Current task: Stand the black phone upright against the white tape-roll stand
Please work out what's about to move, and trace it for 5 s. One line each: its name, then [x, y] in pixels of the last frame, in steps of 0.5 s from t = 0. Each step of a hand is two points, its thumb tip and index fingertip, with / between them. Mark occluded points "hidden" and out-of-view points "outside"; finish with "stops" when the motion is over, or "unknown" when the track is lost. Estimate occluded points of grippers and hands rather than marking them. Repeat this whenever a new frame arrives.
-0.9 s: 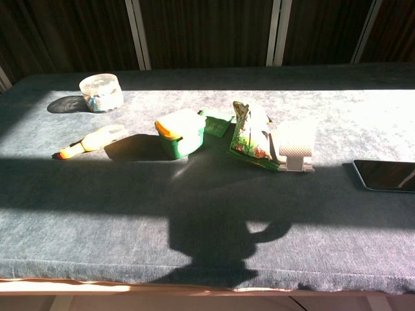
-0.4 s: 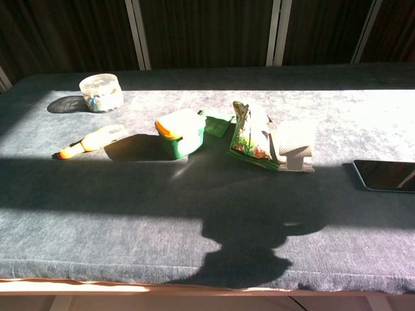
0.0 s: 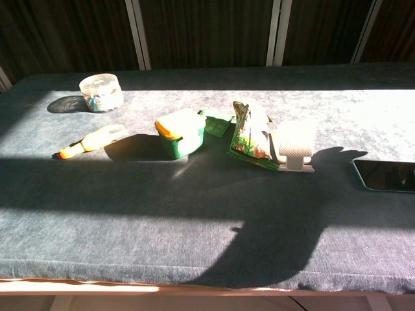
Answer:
black smartphone: [407, 176] [407, 176] [407, 176] [407, 177] [408, 178] [411, 178] [413, 173] [409, 144] [384, 107] [322, 89] [310, 101]
five-fingered robot hand: outside [414, 189]/[399, 154] [414, 194]/[394, 162] [414, 194]/[394, 163] [413, 194]/[396, 163] [414, 195]/[399, 163] [414, 190]/[402, 156] [414, 162]/[399, 127] [404, 119]/[372, 85] [350, 82]/[310, 57] [335, 91]/[292, 69]

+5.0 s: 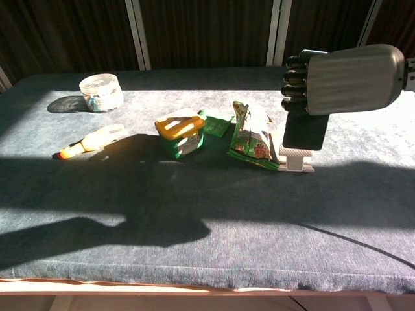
black smartphone: [310, 101] [311, 106] [304, 115] [302, 121] [300, 127] stops
five-fingered robot hand: [335, 91]/[292, 69] [335, 95]/[292, 73] [327, 106]/[283, 86] [325, 112]/[279, 93] [322, 117]/[276, 98] [324, 116]/[278, 97] [325, 116]/[276, 95] [328, 117]/[266, 91] [330, 119]/[256, 87] [346, 128]/[276, 74] outside

